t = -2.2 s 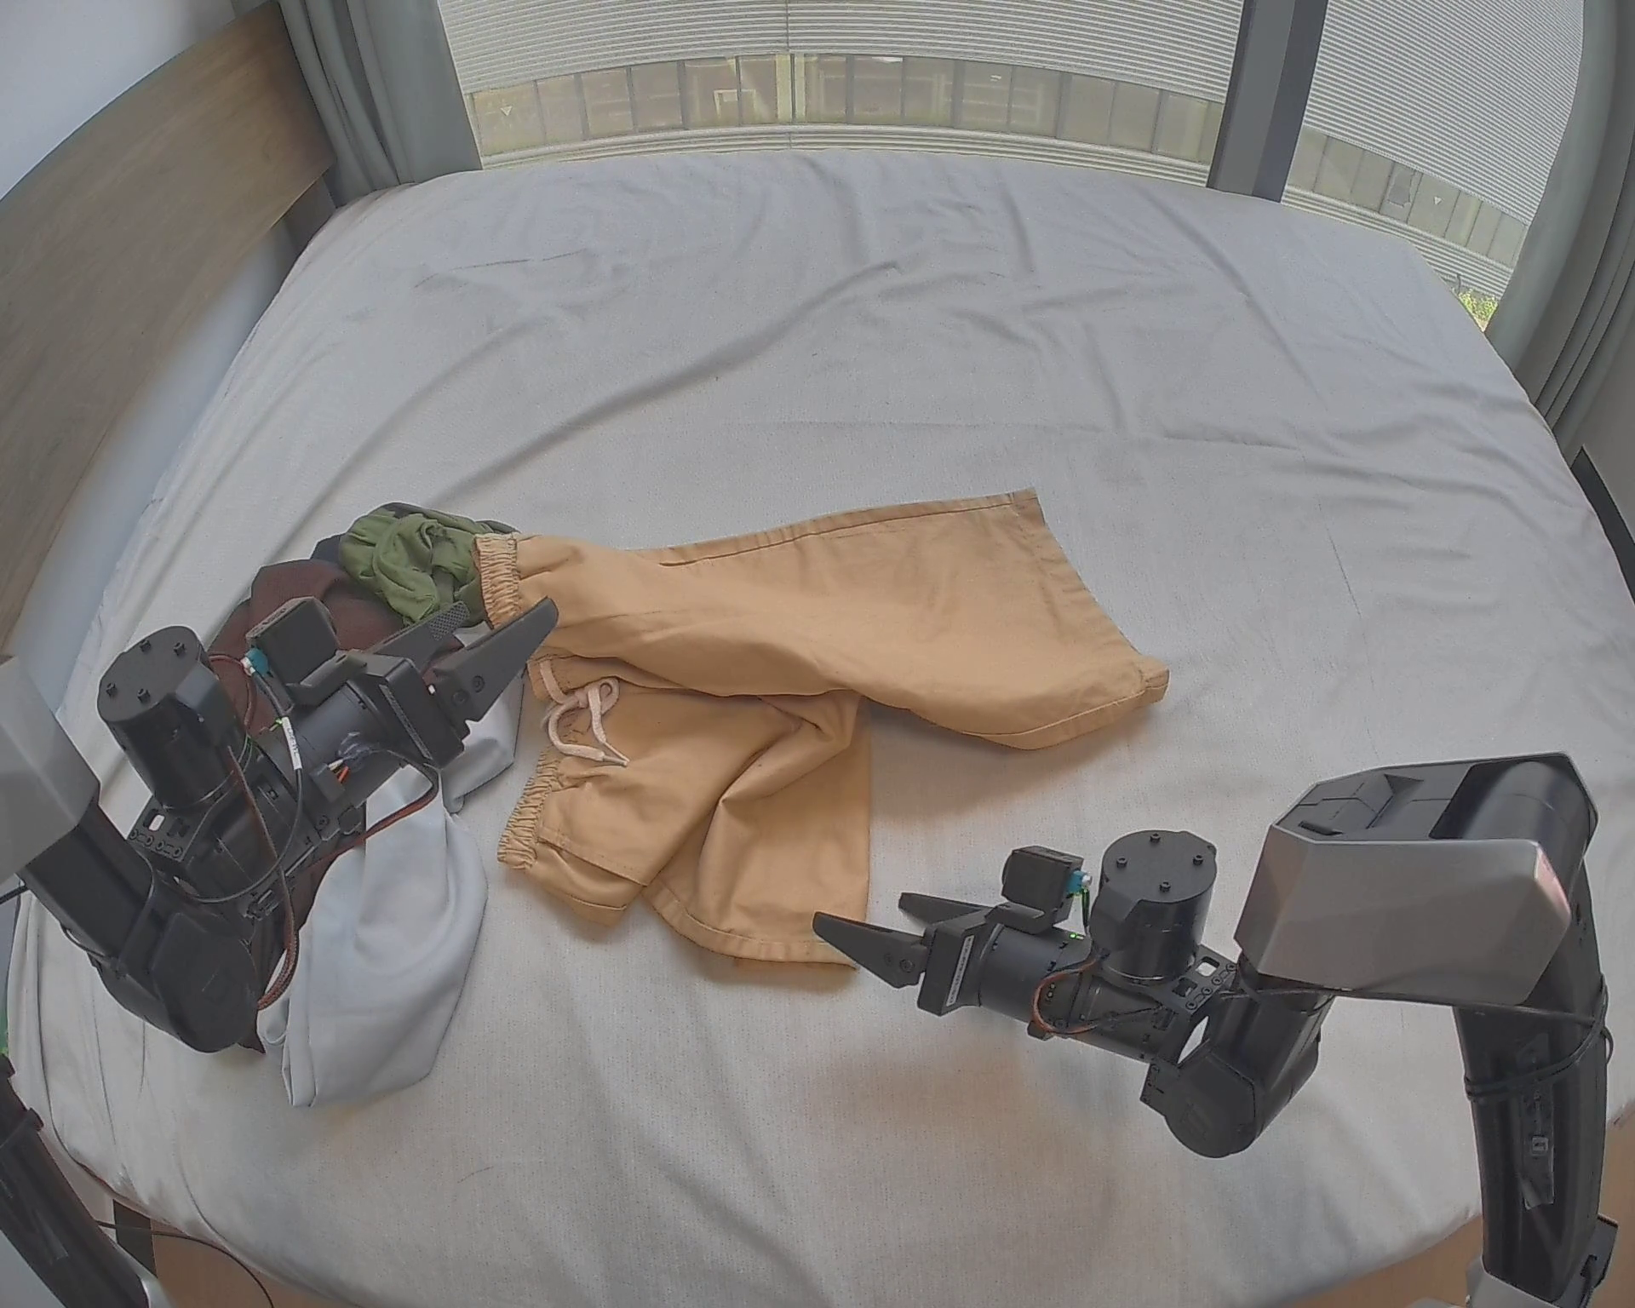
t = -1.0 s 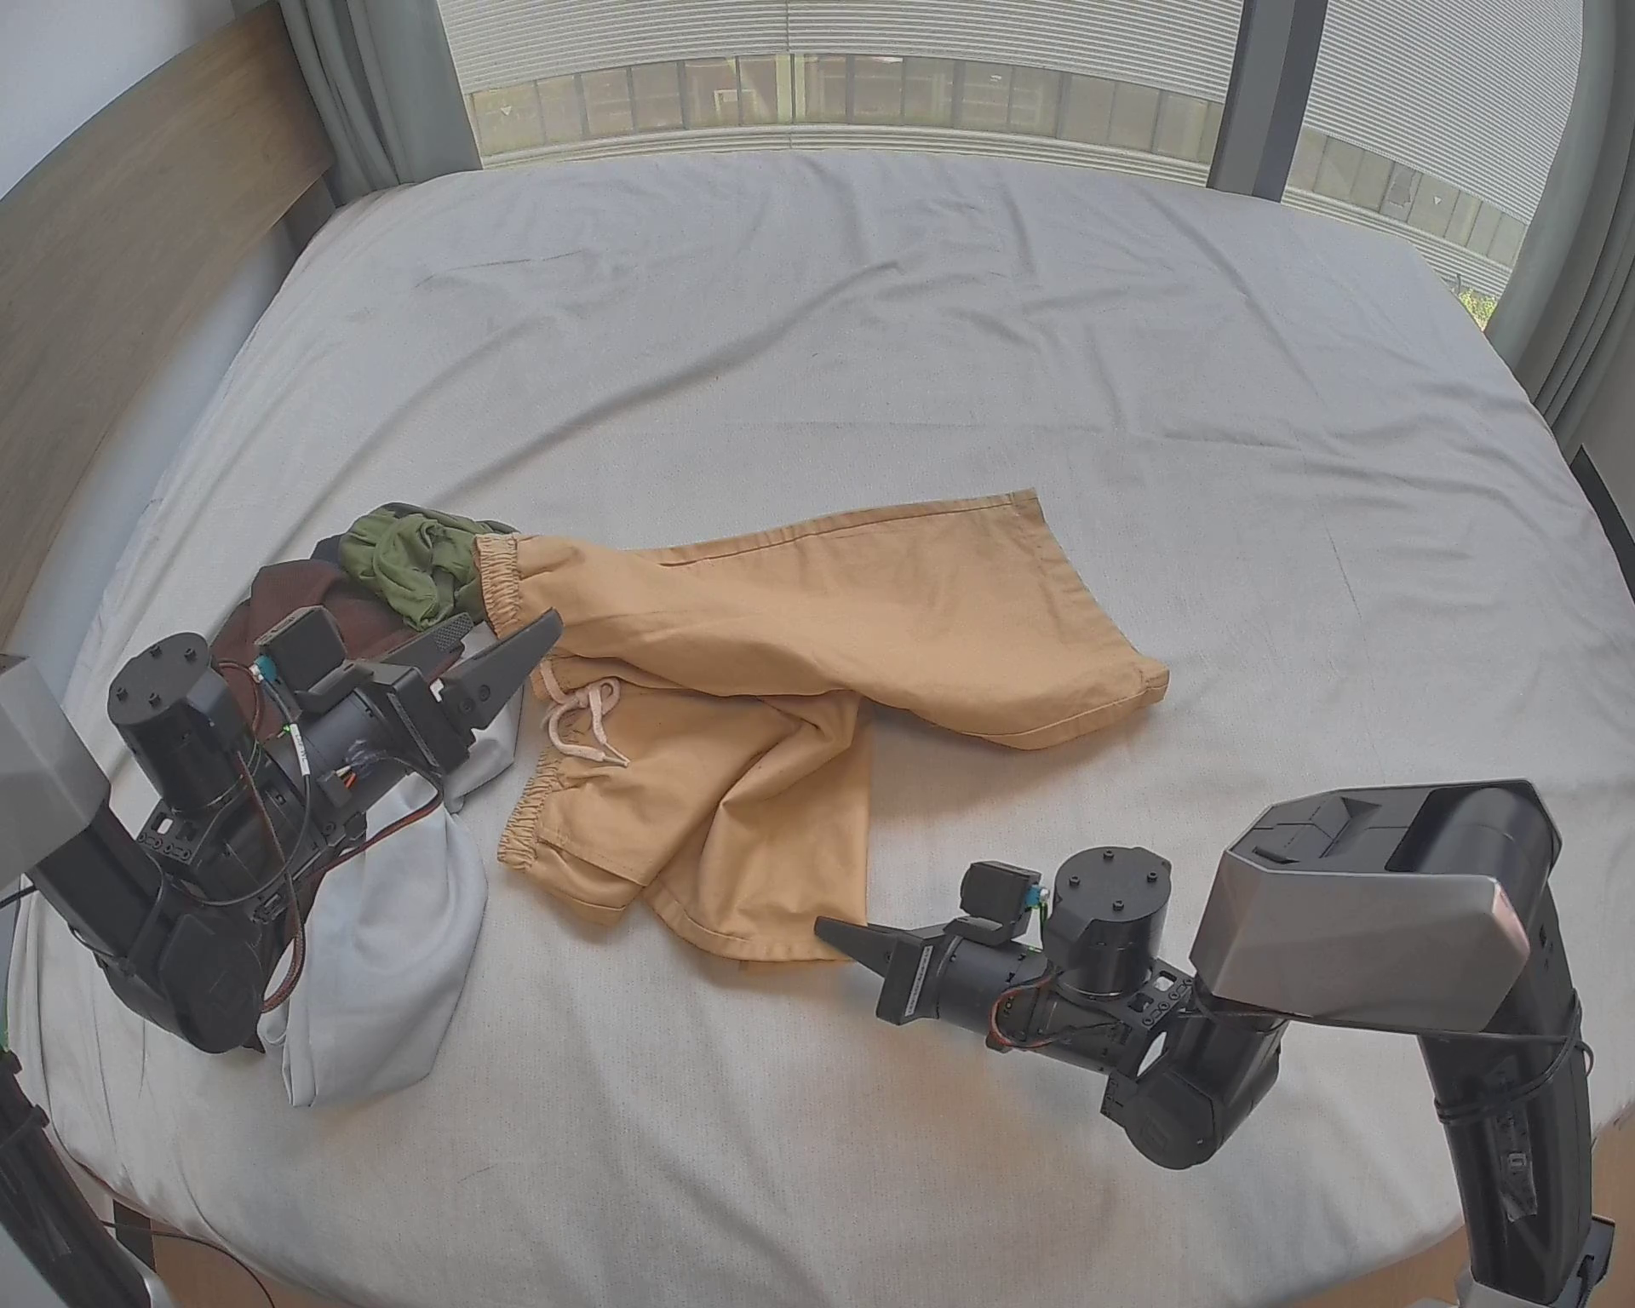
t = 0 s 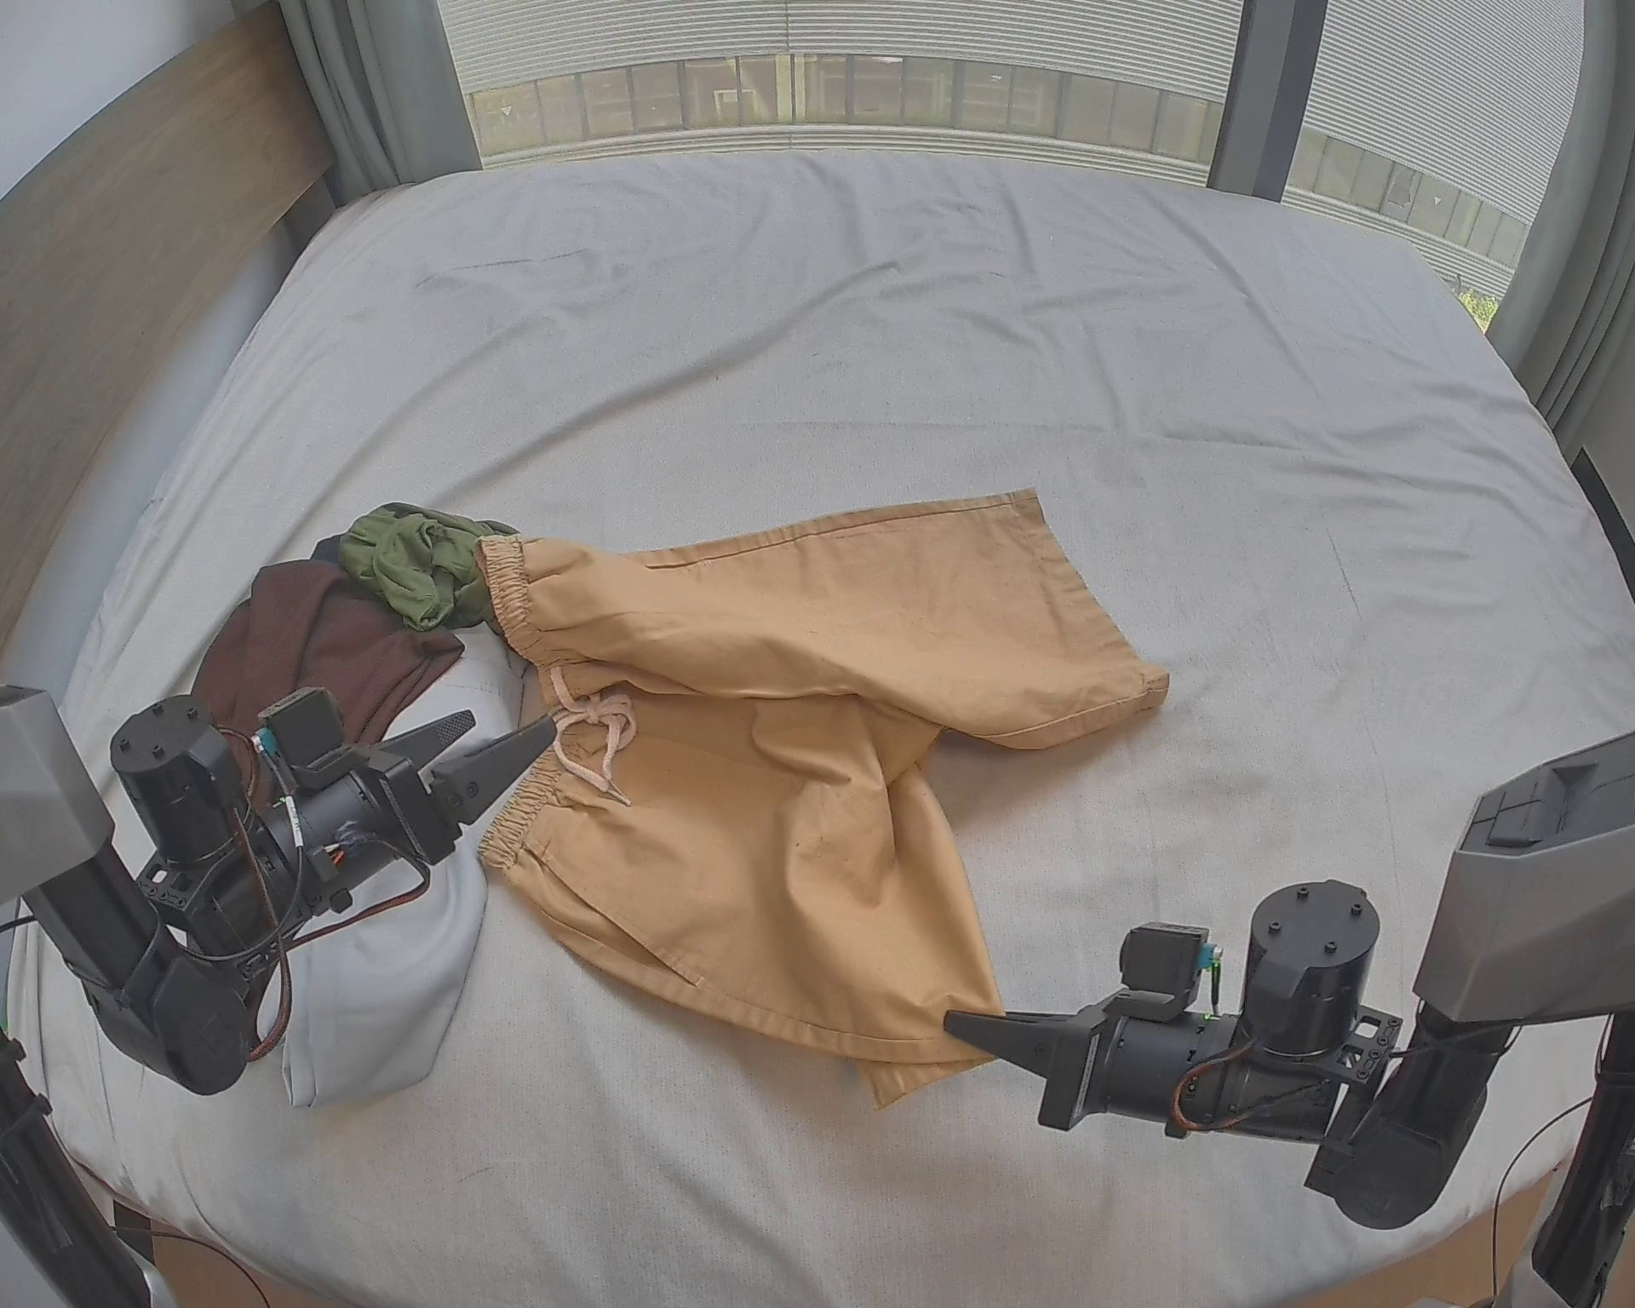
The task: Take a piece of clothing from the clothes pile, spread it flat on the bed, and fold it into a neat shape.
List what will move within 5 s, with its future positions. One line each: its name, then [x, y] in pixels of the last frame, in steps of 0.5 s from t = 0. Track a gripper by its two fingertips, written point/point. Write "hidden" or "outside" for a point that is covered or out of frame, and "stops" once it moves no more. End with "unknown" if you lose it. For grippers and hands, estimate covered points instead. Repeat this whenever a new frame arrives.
tan drawstring shorts: [810, 743] [817, 756] [802, 738] [800, 733] [800, 731] [800, 731] [800, 731] [800, 731] [802, 731] [799, 721] [796, 712]
robot's left gripper: [471, 717]/[548, 727] [483, 726]/[564, 744] [485, 732]/[566, 751] [498, 742]/[580, 762] [500, 743]/[582, 764] stops
robot's right gripper: [952, 1014]/[957, 1012] [978, 1052]/[983, 1050] [892, 927]/[897, 924] [775, 864]/[780, 862] [737, 870]/[822, 845] [951, 852]/[1036, 827] [968, 892]/[1051, 866] [905, 904]/[975, 879] [908, 894]/[913, 891] [905, 819]/[910, 816] [855, 755]/[860, 754]

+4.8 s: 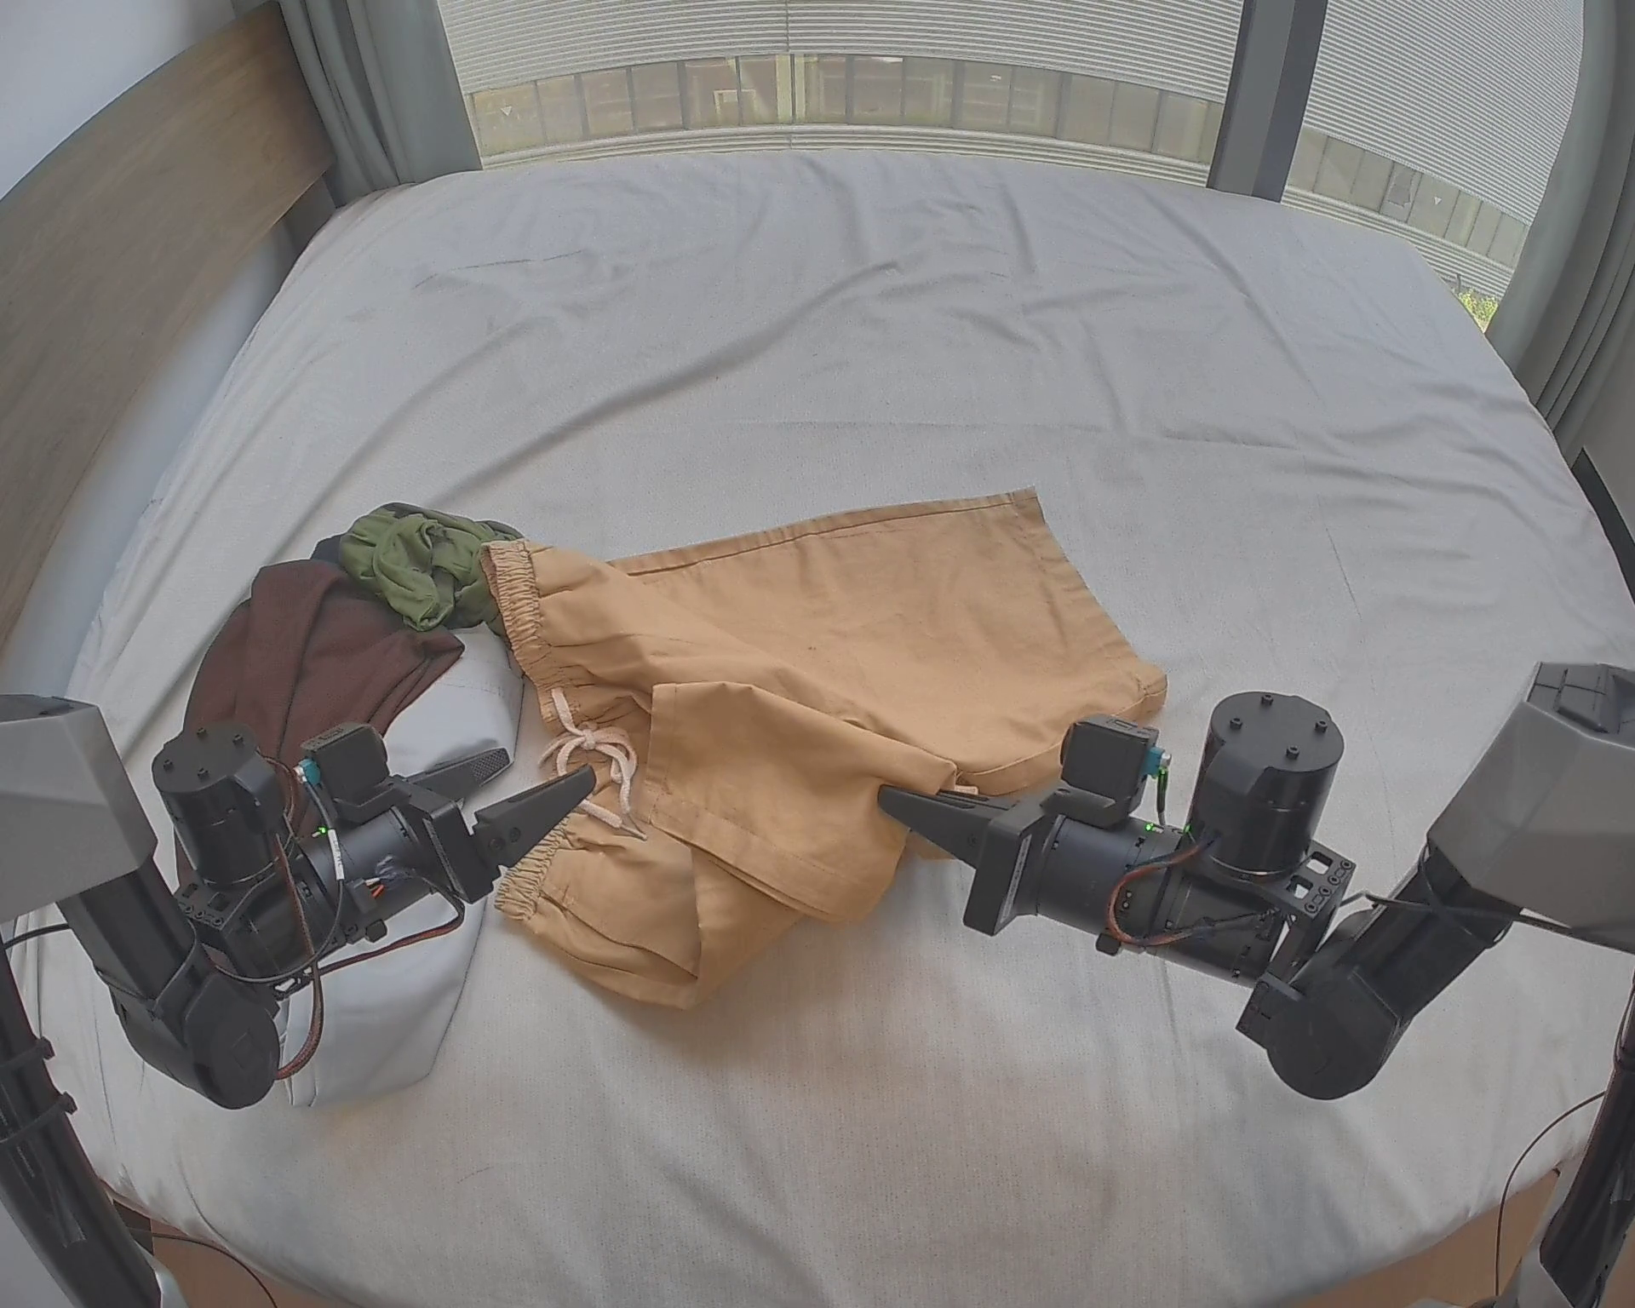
robot's right gripper: [882, 783]/[887, 781] [800, 741]/[805, 741] [754, 775]/[759, 775] [763, 766]/[864, 747] [842, 909]/[942, 871] [762, 920]/[862, 890] [724, 874]/[825, 851] [718, 848]/[823, 828] [734, 857]/[836, 836] [710, 879]/[813, 855] [667, 887]/[772, 858]

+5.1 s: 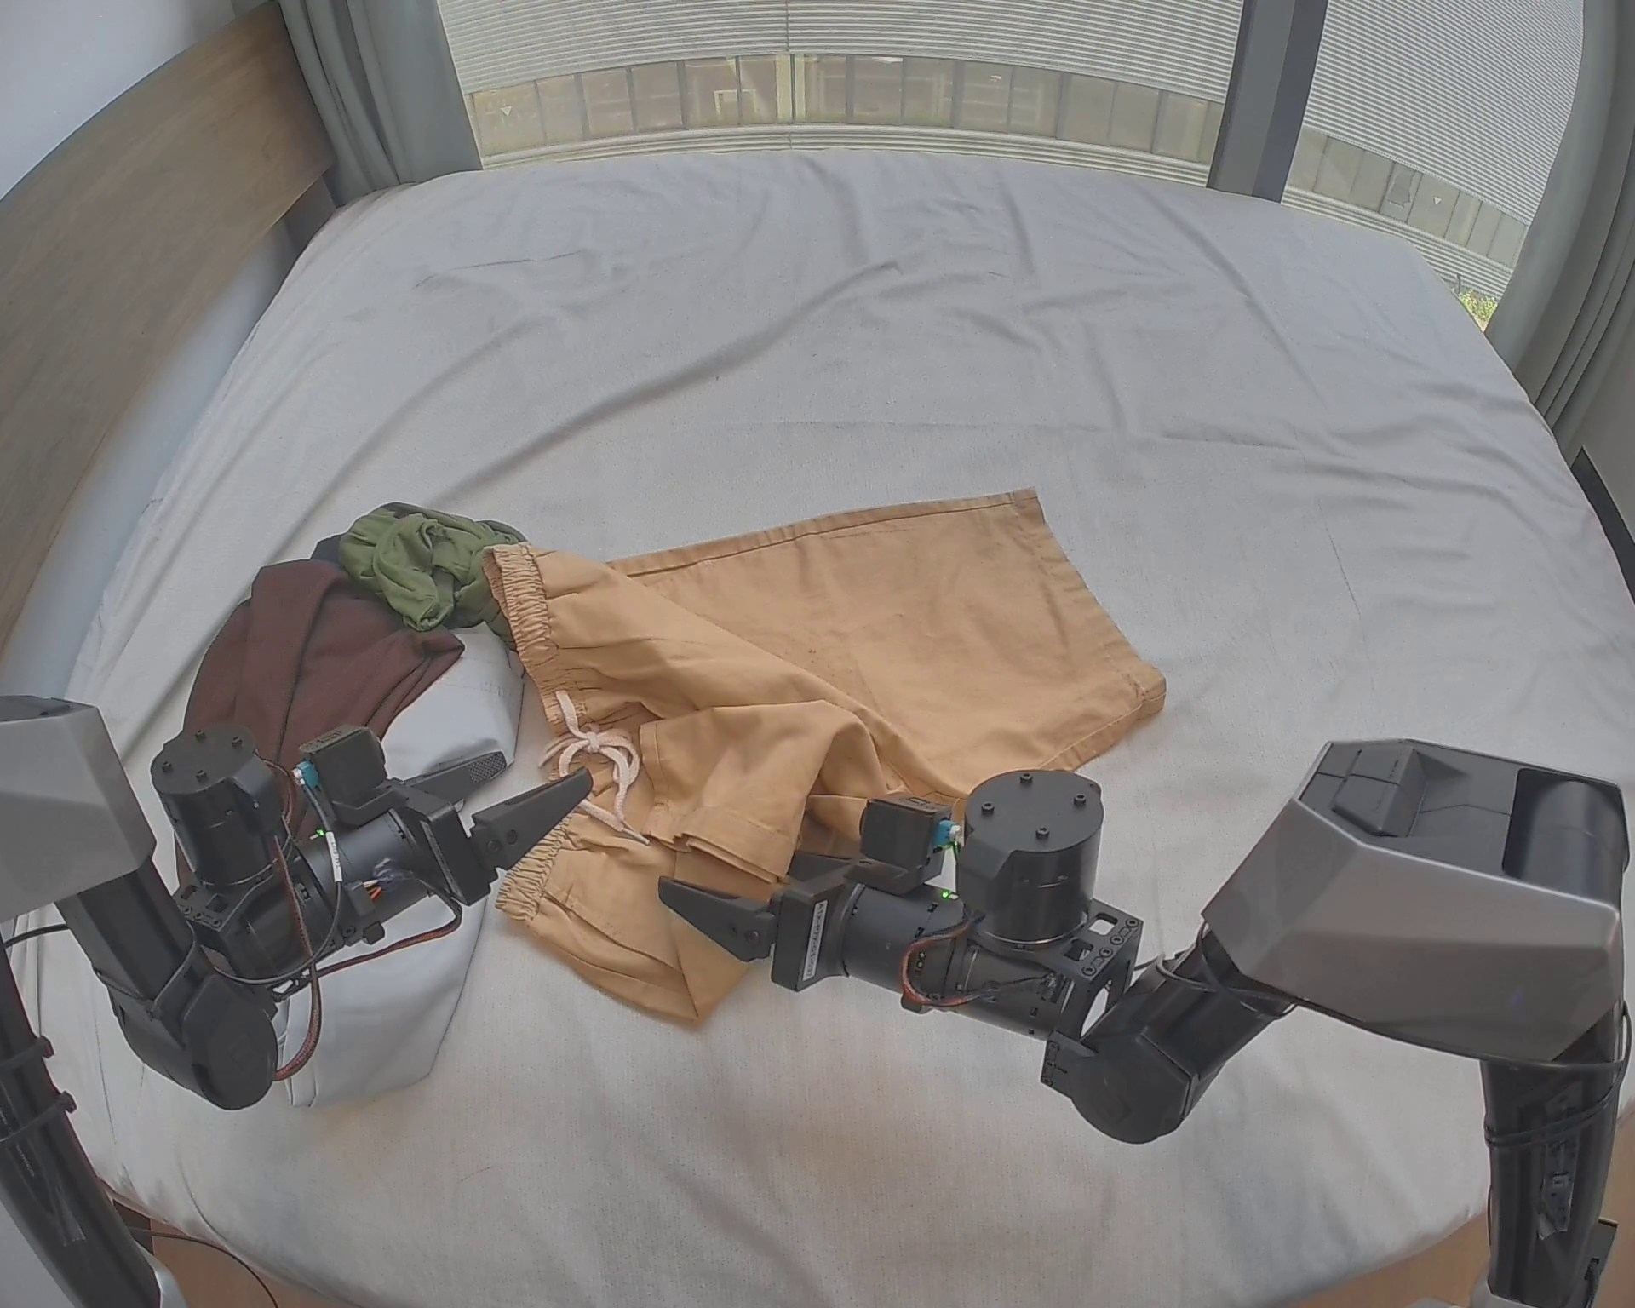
tan drawstring shorts: [794, 708] [794, 708] [797, 708] [797, 708] [812, 709] stops
robot's left gripper: [501, 757]/[583, 777] [501, 757]/[583, 777] [501, 759]/[583, 778] [501, 758]/[583, 778] [501, 755]/[582, 775] [505, 765]/[586, 785] [518, 808]/[600, 827] stops
robot's right gripper: [664, 870]/[770, 842] [706, 868]/[814, 820] [743, 881]/[843, 828] [811, 833]/[817, 830] [945, 784]/[951, 782] [1047, 818]/[1053, 815] [1129, 810]/[1135, 808] [1158, 740]/[1163, 739] [1136, 644]/[1142, 643] [1100, 675]/[1158, 663] [1134, 788]/[1227, 765]

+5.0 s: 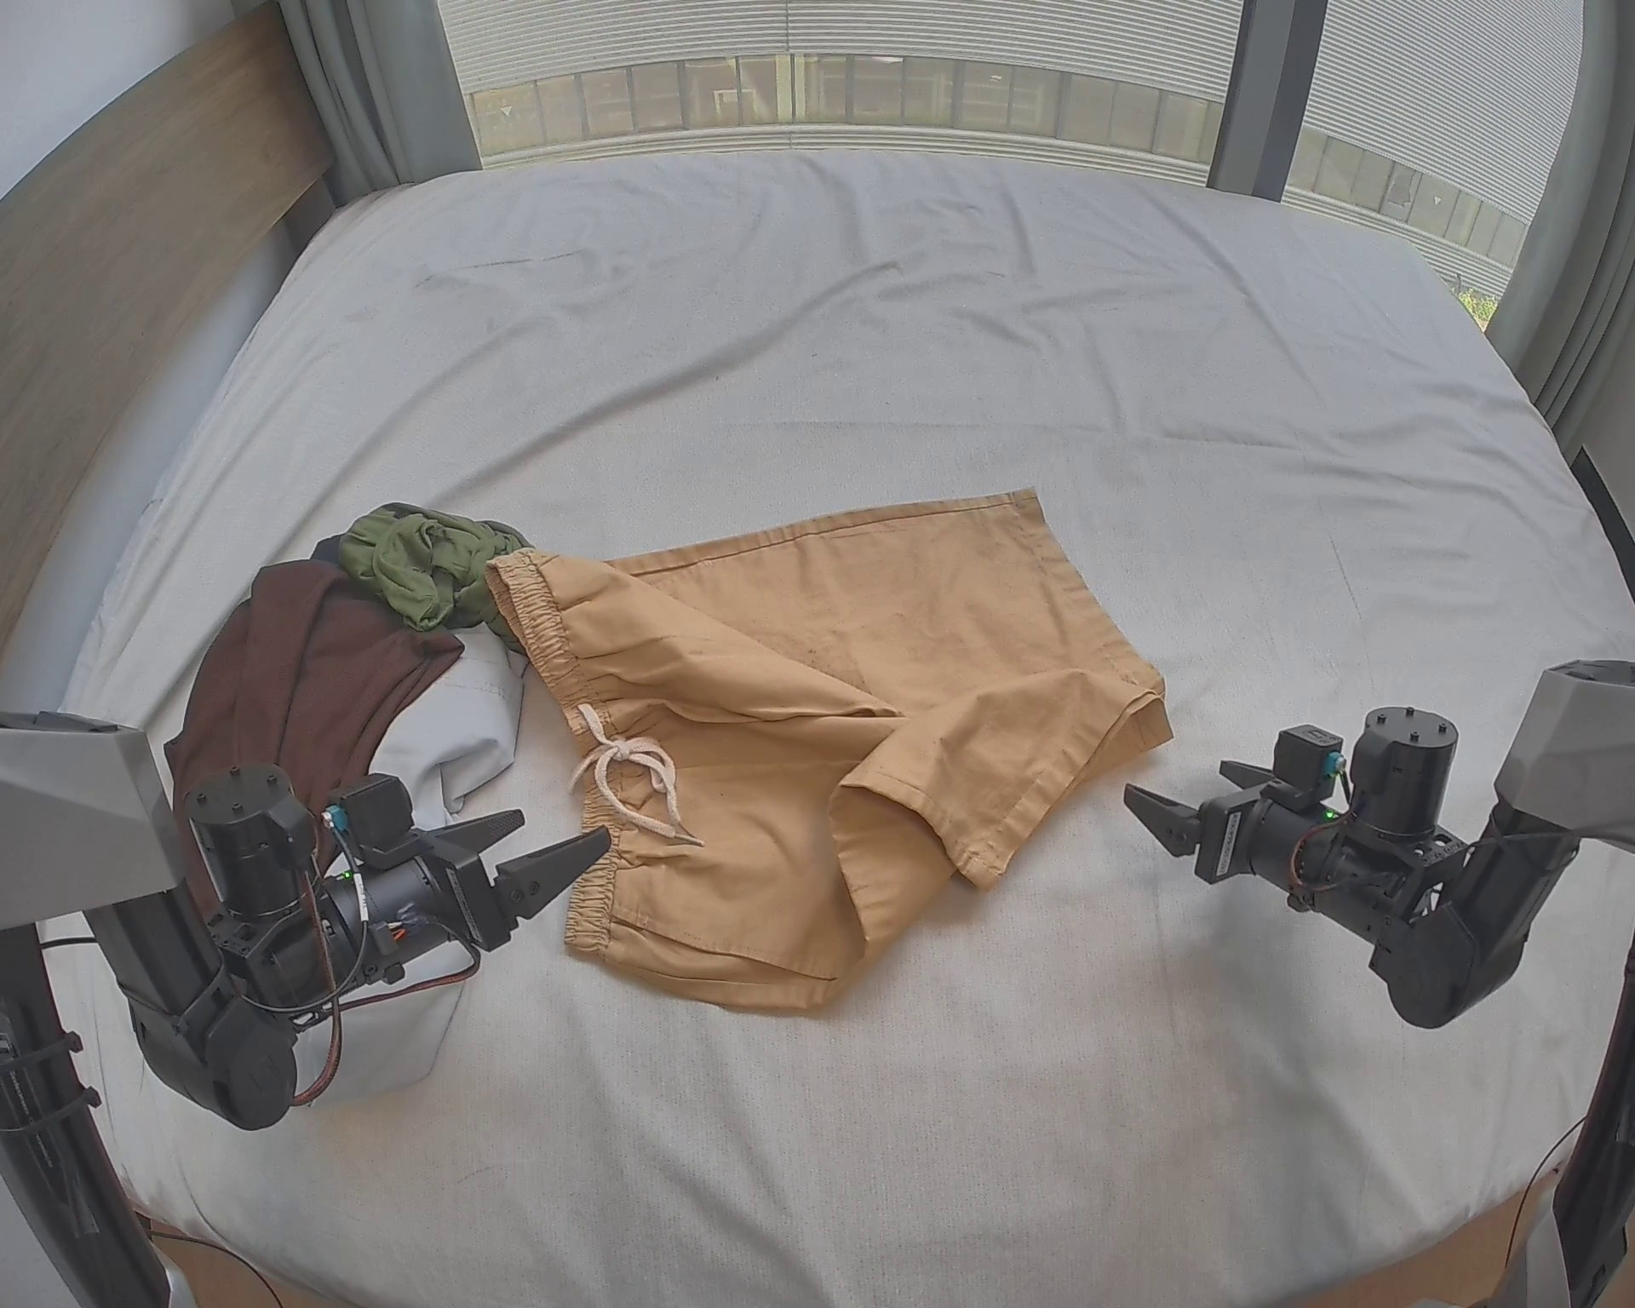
robot's right gripper: [1134, 788]/[1227, 765] [1024, 853]/[1118, 832] [947, 846]/[1035, 858] [952, 833]/[1008, 851] [990, 856]/[994, 858] [1048, 910]/[1056, 911] [1020, 903]/[1099, 928] [1027, 857]/[1080, 924] [1048, 875]/[1100, 944] [1033, 831]/[1077, 908] [1015, 839]/[1055, 921]

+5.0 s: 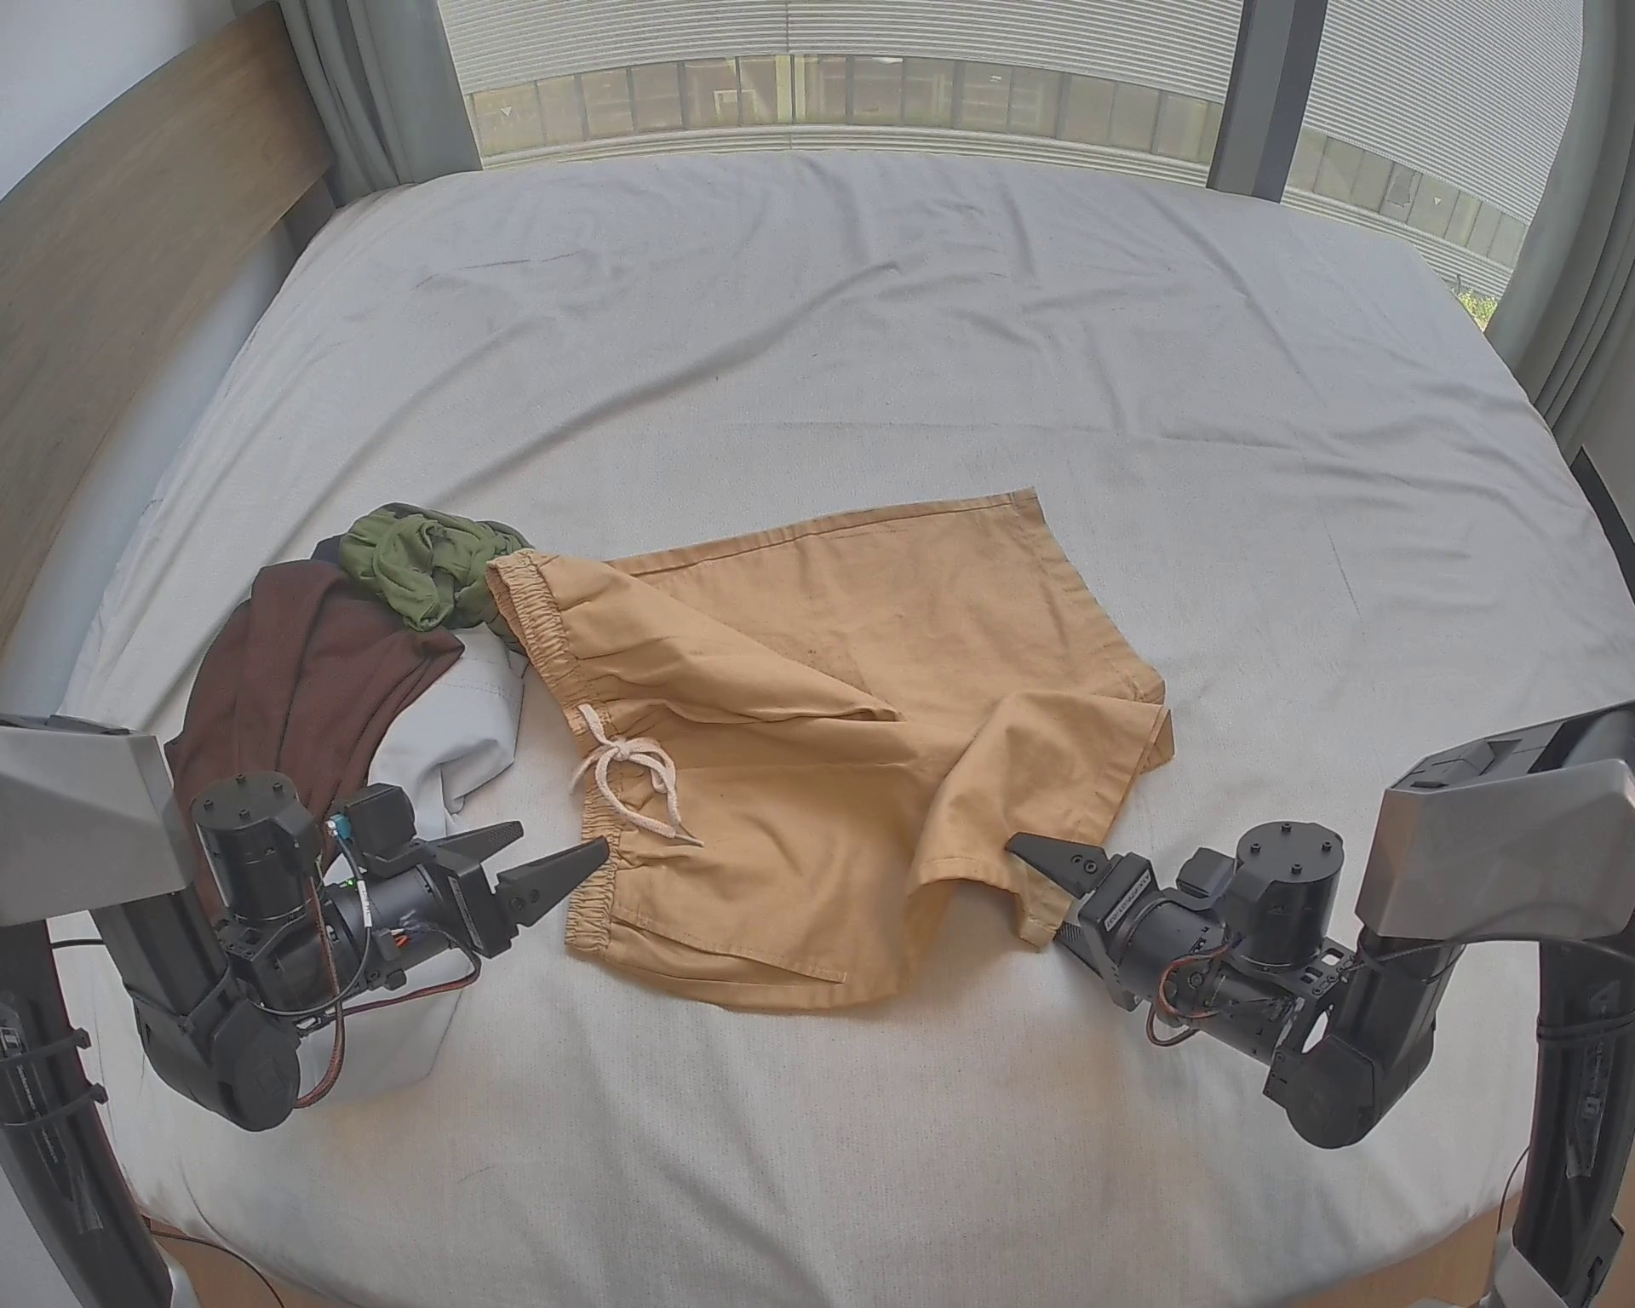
tan drawstring shorts: [835, 731] [835, 731] [835, 728] [845, 738] [855, 748] [861, 757] [863, 774] [834, 796] [823, 806] stops
robot's left gripper: [520, 826]/[602, 846] [518, 824]/[600, 844] [521, 834]/[603, 854] [548, 902]/[624, 904] [568, 934]/[647, 932] [601, 921]/[640, 919] [570, 921]/[577, 920] [489, 976]/[494, 975] [482, 1002]/[488, 1001] stops
robot's right gripper: [1015, 839]/[1055, 921] [1032, 857]/[1048, 893] [1065, 865]/[1067, 869] [1175, 868]/[1178, 872] [1192, 860]/[1194, 864] [1192, 862]/[1194, 866] [1219, 920]/[1222, 922] [1220, 1000]/[1224, 1001] [1203, 1028]/[1208, 1030] [1135, 1040]/[1203, 1059] [1144, 1034]/[1164, 1042]

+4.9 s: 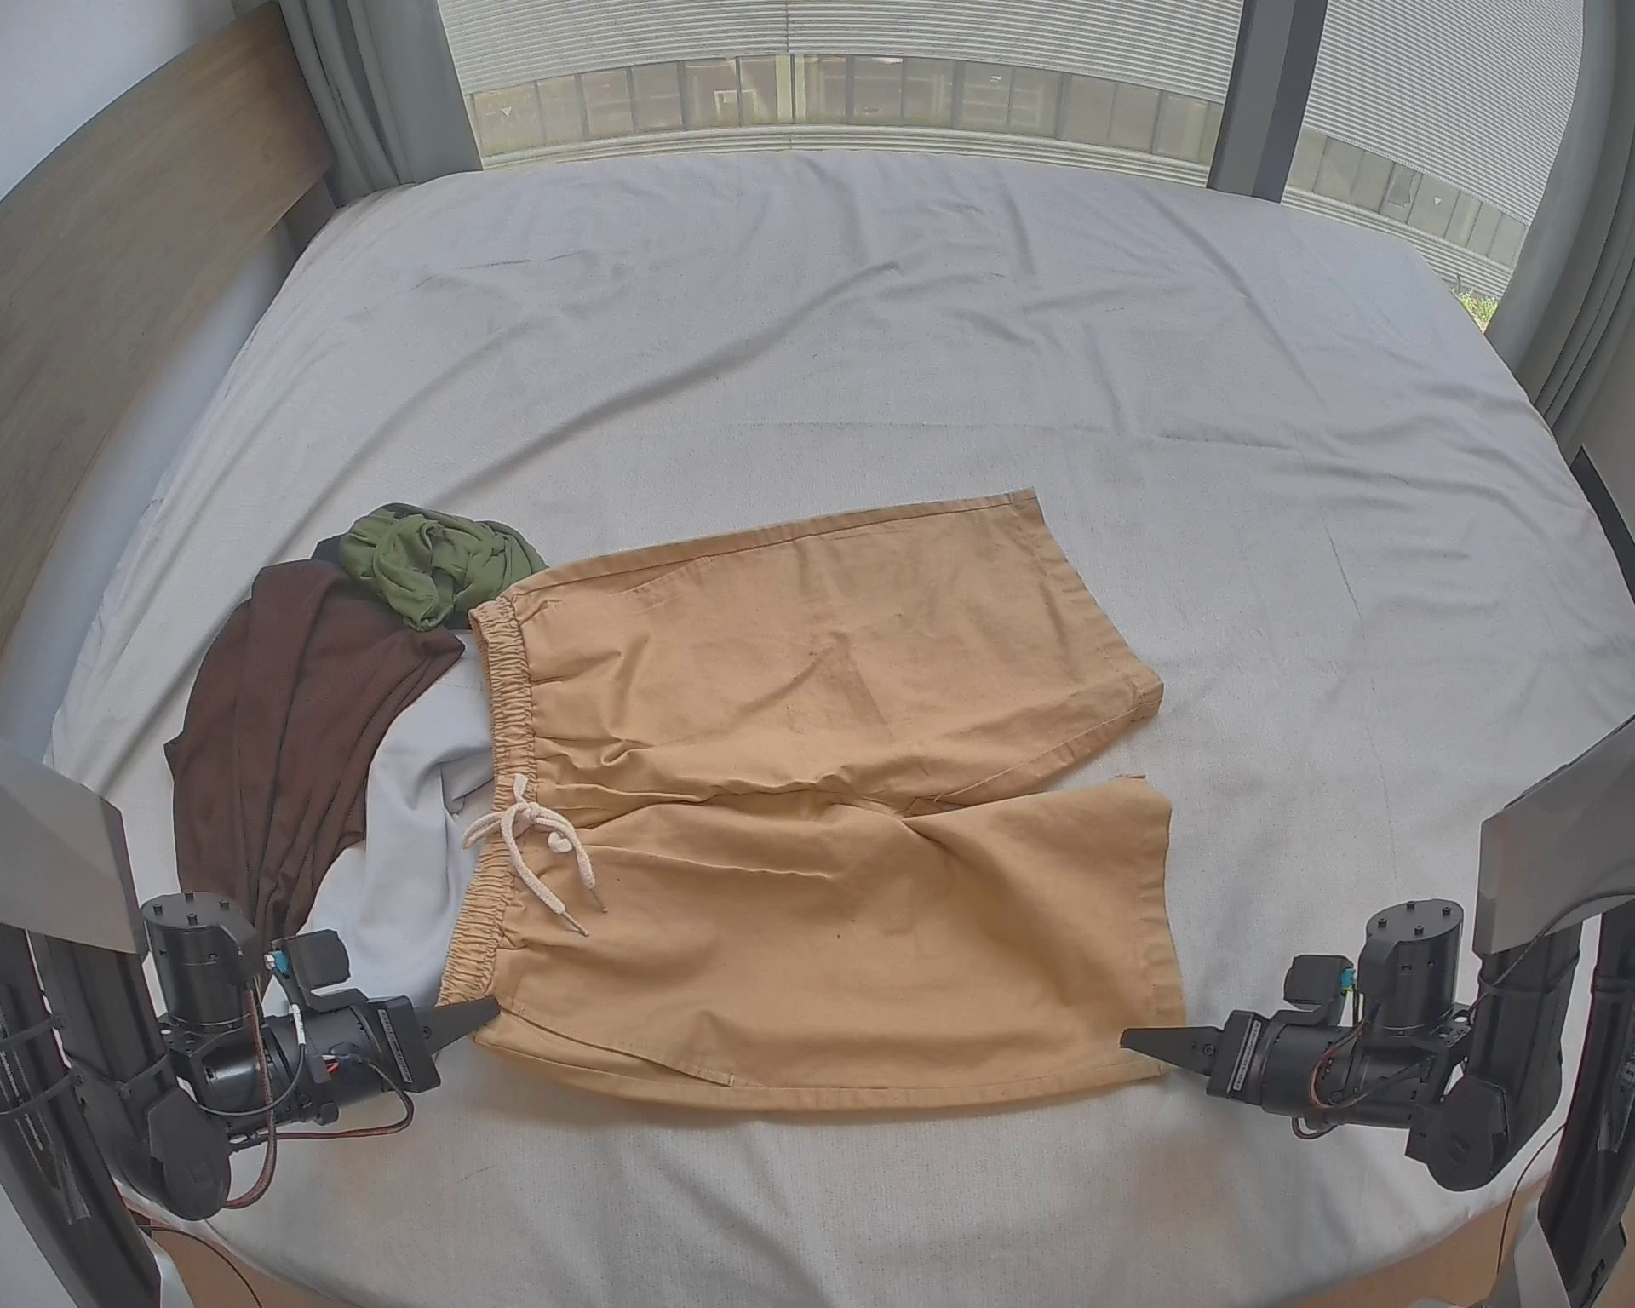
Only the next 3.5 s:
tan drawstring shorts: [823, 807] [825, 810] [833, 833] [830, 858] [822, 814] [817, 767] [822, 730] [828, 718]
robot's left gripper: [487, 1006]/[493, 1006] [491, 1017]/[497, 1017] [503, 1060]/[509, 1060] [511, 1116]/[517, 1117] [487, 1009]/[492, 1010] [467, 832]/[471, 832] [461, 796]/[466, 796] [455, 778]/[460, 777]
robot's right gripper: [1131, 1032]/[1176, 1047] [1163, 1043]/[1166, 1044] [1180, 1093]/[1184, 1094] [1187, 1116]/[1192, 1116] [1206, 958]/[1209, 958] [1203, 819]/[1207, 820] [1218, 698]/[1220, 699] [1227, 633]/[1230, 635]

